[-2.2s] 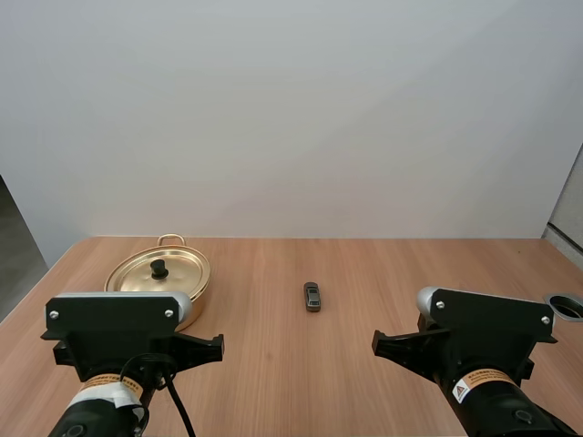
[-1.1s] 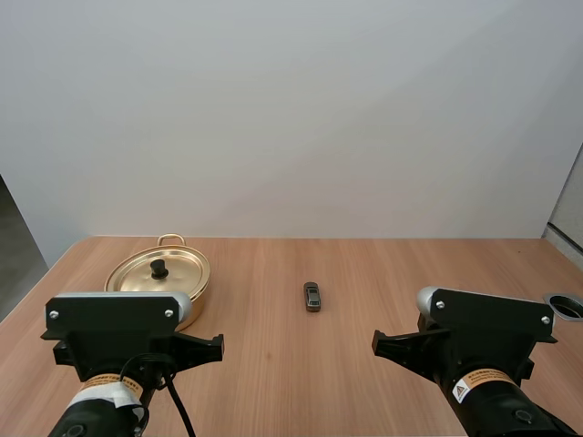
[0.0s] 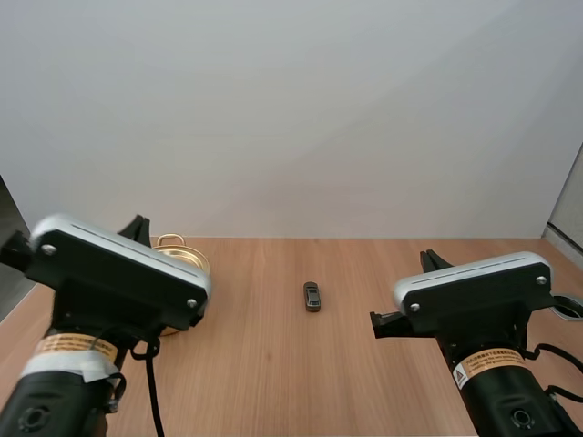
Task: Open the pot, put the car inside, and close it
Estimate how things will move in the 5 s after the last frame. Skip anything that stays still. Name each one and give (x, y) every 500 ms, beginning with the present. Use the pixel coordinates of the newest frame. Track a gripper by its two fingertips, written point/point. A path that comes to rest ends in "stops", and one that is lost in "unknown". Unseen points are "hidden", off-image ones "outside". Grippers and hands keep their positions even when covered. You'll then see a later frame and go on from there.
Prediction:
robot's left gripper: (148, 222)/(148, 222) (87, 159)/(87, 159) (89, 183)/(89, 183) (78, 221)/(133, 235) (108, 215)/(163, 223) (134, 248)/(183, 257) (149, 258)/(194, 266) (144, 257)/(188, 265) (138, 248)/(182, 256) (141, 261)/(183, 269) (156, 251)/(172, 254)
robot's right gripper: (429, 255)/(429, 255) (438, 146)/(438, 146) (394, 127)/(394, 127) (316, 179)/(356, 172) (296, 195)/(337, 193) (308, 205)/(348, 199) (311, 206)/(351, 200) (310, 209)/(351, 203) stops

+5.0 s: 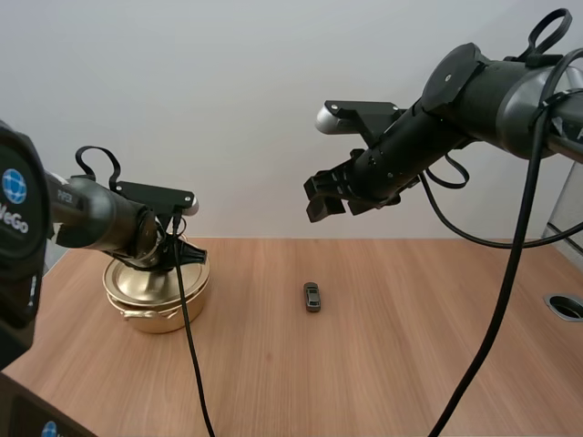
gold pot lid with black knob: (156, 270) (103, 157) (71, 148) (53, 165) (54, 168) (59, 172) (59, 174) (62, 180) (58, 196) (35, 213) (12, 231)
small gray toy car: (312, 297) (312, 297) (312, 297) (312, 297) (312, 297) (312, 297) (312, 297) (309, 297) (299, 290) (281, 273) (263, 256)
robot's left gripper: (156, 251)/(172, 254) (103, 135)/(126, 139) (64, 117)/(96, 121) (41, 130)/(78, 135) (43, 132)/(80, 137) (48, 136)/(85, 141) (49, 139)/(85, 144) (51, 145)/(87, 149) (58, 152)/(94, 156) (48, 148)/(86, 154) (3, 190)/(51, 197)
robot's right gripper: (310, 211)/(350, 205) (301, 216)/(339, 211) (297, 247)/(331, 240) (298, 273)/(332, 267) (301, 284)/(335, 277) (301, 295)/(333, 288) (298, 307)/(329, 300) (292, 299)/(322, 292) (300, 302)/(314, 299) (287, 270)/(300, 267) (266, 257)/(277, 254)

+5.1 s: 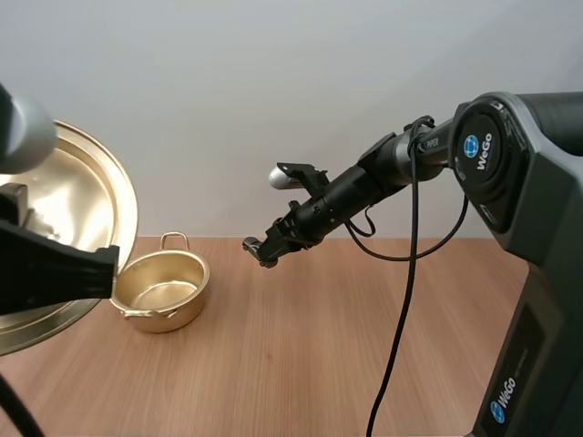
gold pot lid with black knob: (7, 235) (0, 184) (0, 180) (0, 180) (0, 180) (0, 180) (0, 192) (10, 210) (62, 221) (113, 232) (147, 244)
small gray toy car: (260, 252) (198, 265) (180, 254) (165, 261) (161, 268) (165, 274) (167, 281) (167, 286) stops
robot's left gripper: outside/(38, 198) outside outside outside outside outside outside outside (108, 220)/(134, 225) (133, 197)/(154, 201) (147, 218)/(165, 222)
robot's right gripper: (261, 255)/(272, 252) (202, 270)/(214, 261) (182, 260)/(193, 250) (172, 267)/(183, 258) (155, 283)/(167, 273) (159, 280)/(170, 270) (152, 283)/(178, 262) (181, 227)/(209, 207) (284, 159)/(318, 149) (295, 98)/(340, 94) (334, 49)/(390, 42)

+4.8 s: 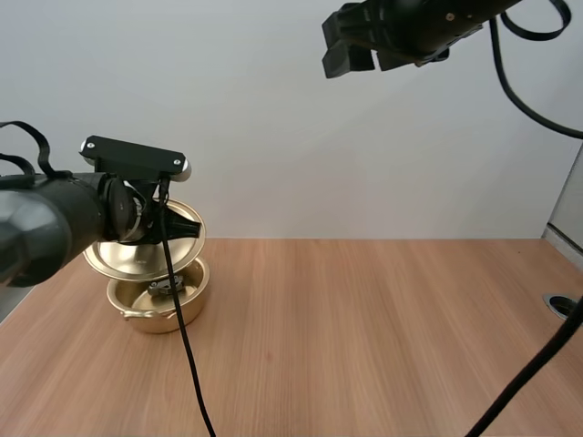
gold pot lid with black knob: (144, 239) (151, 251) (158, 264) (161, 270) (162, 271) (162, 273) stops
robot's left gripper: (144, 216)/(163, 220) (153, 233)/(171, 237) (161, 250)/(177, 253) (162, 249)/(178, 252) (162, 251)/(178, 254) (164, 260)/(180, 263) (158, 252)/(183, 257) (142, 211)/(186, 223) (137, 188)/(180, 207) (119, 148)/(171, 167) (145, 198)/(146, 198)
robot's right gripper: (324, 62)/(377, 57) (343, 37)/(403, 29) (345, 36)/(405, 27) (345, 36)/(405, 27) (345, 36)/(405, 27) (343, 35)/(403, 27) (342, 34)/(403, 26) (342, 34)/(403, 26) (342, 34)/(403, 26) (352, 39)/(414, 32) (393, 41)/(394, 41)

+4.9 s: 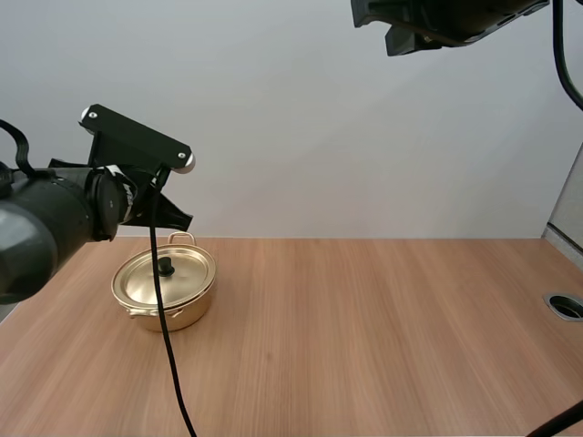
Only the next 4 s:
robot's left gripper: (145, 190)/(148, 191) (153, 189)/(154, 189) (171, 244)/(171, 244) (177, 293)/(177, 293) (181, 307)/(181, 307) stops
robot's right gripper: (390, 39)/(397, 39) (409, 112)/(409, 112) (402, 186)/(402, 186) (417, 246)/(417, 246) (429, 268)/(429, 268) (415, 301)/(415, 301) (409, 320)/(409, 320) (411, 320)/(411, 320) (424, 320)/(424, 320)

